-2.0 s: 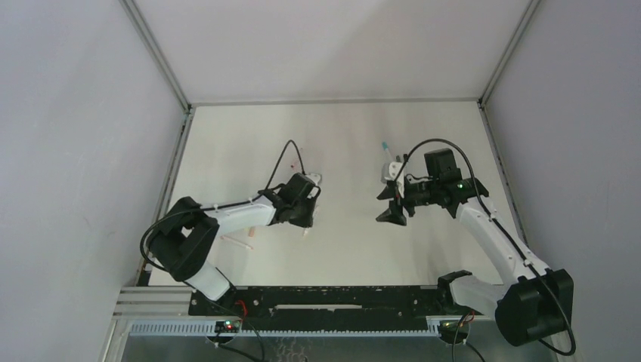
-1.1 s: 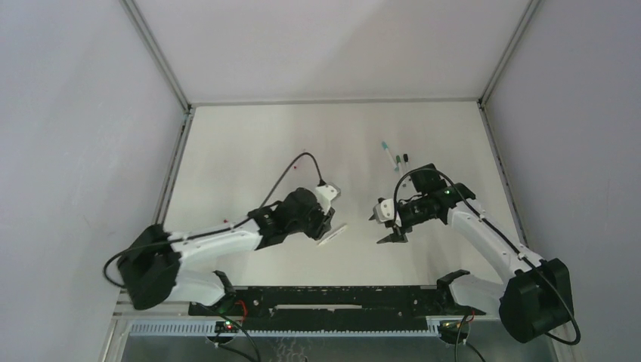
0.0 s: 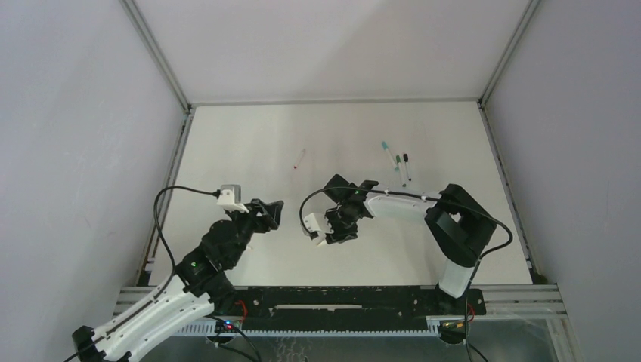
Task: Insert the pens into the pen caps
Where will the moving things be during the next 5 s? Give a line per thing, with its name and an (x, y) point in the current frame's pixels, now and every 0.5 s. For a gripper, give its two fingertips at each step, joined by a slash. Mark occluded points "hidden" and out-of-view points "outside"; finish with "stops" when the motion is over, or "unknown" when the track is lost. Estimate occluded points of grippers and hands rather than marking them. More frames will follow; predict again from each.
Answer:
white pen: (332, 235) (332, 234) (337, 223) (343, 212) (354, 203) (354, 202) (354, 202) (355, 200) (355, 198) stops
robot's left gripper: (262, 201)/(282, 201) (264, 204)/(282, 204) (276, 213)/(292, 211) (293, 206)/(304, 209) (320, 199)/(330, 206) (341, 193)/(348, 198) (350, 189)/(351, 190) (351, 189)/(352, 190) (351, 185)/(352, 186) (350, 183)/(351, 184) (325, 186)/(334, 192)
robot's right gripper: (340, 243)/(334, 230) (339, 240)/(337, 234) (340, 236)/(340, 236) (349, 214)/(349, 214) (359, 205)/(359, 205) (357, 205)/(357, 205) (357, 204)/(357, 204) (357, 206)/(357, 204) (354, 209)/(353, 203) (351, 205)/(350, 205) (357, 205)/(357, 205)

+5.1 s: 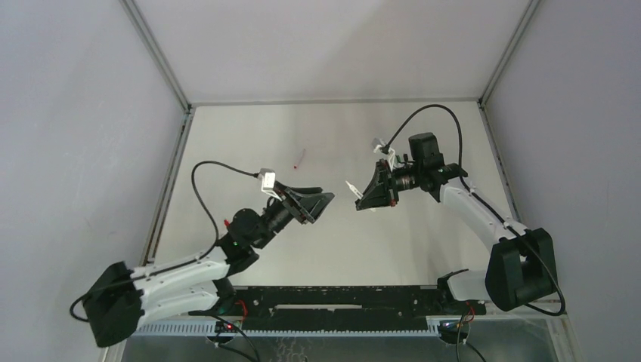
robot's left gripper: (321, 189)/(331, 194) (261, 209)/(275, 207) (242, 215)/(251, 211) (238, 227)/(247, 223) (242, 224)/(248, 221) (248, 221)/(249, 220) (268, 215)/(269, 214) (320, 222)/(322, 222) (325, 222)/(332, 226) (331, 224)/(333, 225) (328, 236)/(329, 237)

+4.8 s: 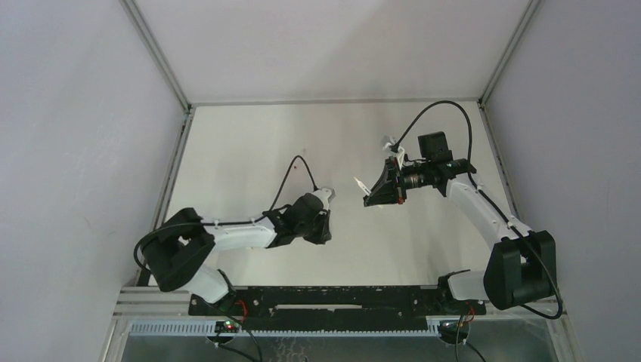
robot's left gripper: (330, 237)/(331, 237) (325, 228)/(325, 228) (321, 217)/(323, 217) (316, 210)/(319, 211) (297, 193)/(320, 195) (306, 212)/(324, 209) (318, 215)/(328, 214) (322, 215)/(328, 215) (323, 215)/(327, 216) (317, 222)/(319, 222) (315, 227)/(319, 228)

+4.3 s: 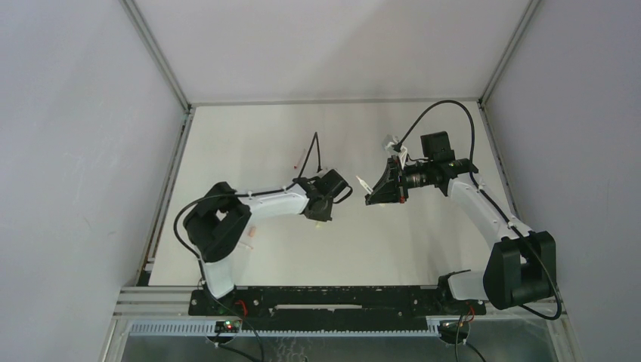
pale yellow pen cap: (319, 223) (320, 213) (322, 204) (324, 194) (326, 185) (331, 177) (338, 174) (341, 174) stops
robot's left gripper: (320, 218)/(322, 218) (315, 226)/(319, 228) (316, 227)/(318, 228) (313, 226)/(313, 226) (326, 186)/(326, 186) (330, 165)/(330, 165) (336, 167)/(336, 167) stops

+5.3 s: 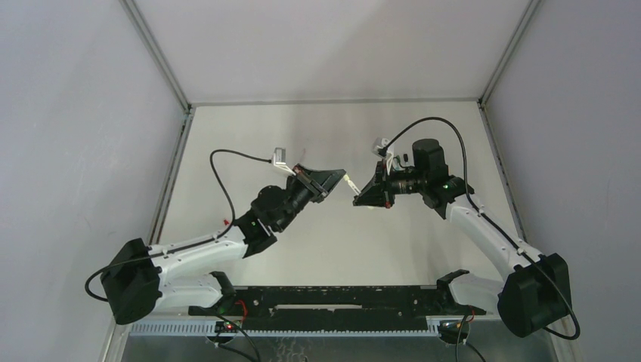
white pen: (359, 193) (363, 193) (368, 193) (369, 195) (369, 198) (369, 201) (369, 203) (370, 203) (369, 202) (370, 202) (375, 203)
pale yellow pen cap: (347, 178) (352, 179) (357, 180) (359, 182) (359, 186) (359, 190) (360, 192) (361, 193) (361, 193) (362, 193) (367, 191)
robot's left gripper: (343, 172)/(343, 172) (347, 173)/(347, 173) (354, 172)/(355, 172) (357, 178)/(360, 178) (351, 192)/(360, 197) (331, 186)/(341, 203) (346, 175)/(353, 186) (355, 178)/(360, 185) (360, 181)/(364, 186) (362, 181)/(362, 182) (365, 178)/(365, 178)
robot's right gripper: (355, 200)/(355, 200) (357, 200)/(357, 200) (362, 199)/(362, 199) (363, 200)/(363, 200) (364, 201)/(364, 201) (366, 210)/(366, 210) stops

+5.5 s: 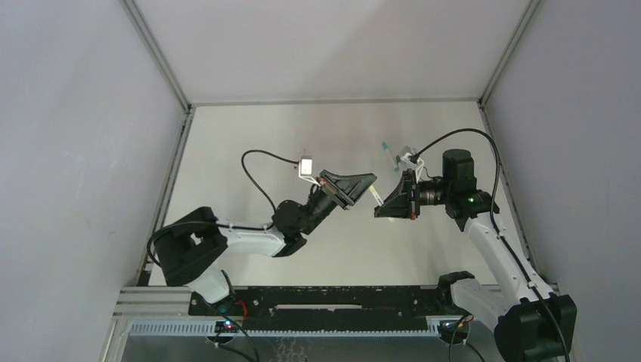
white pen: (381, 203) (381, 207) (380, 208) (379, 206) (376, 202) (377, 199) (381, 191) (388, 179) (407, 169) (419, 170) (421, 175)
pale yellow pen cap: (373, 190) (371, 195) (370, 197) (368, 196) (365, 191) (366, 188) (370, 180) (379, 168) (402, 158) hidden hidden
robot's left gripper: (375, 182)/(376, 182) (373, 189)/(373, 189) (372, 187)/(372, 187) (370, 186)/(371, 188) (368, 189)/(377, 197) (351, 186)/(364, 197) (330, 199)/(345, 209) (312, 205)/(329, 213) (305, 208)/(322, 215) stops
robot's right gripper: (374, 211)/(374, 210) (378, 216)/(378, 215) (375, 215)/(375, 215) (373, 213)/(373, 212) (372, 209)/(372, 209) (373, 207)/(373, 206) (377, 199)/(377, 199) (385, 188)/(385, 187) (407, 175)/(407, 175) (422, 176)/(424, 177) (420, 182)/(425, 183)

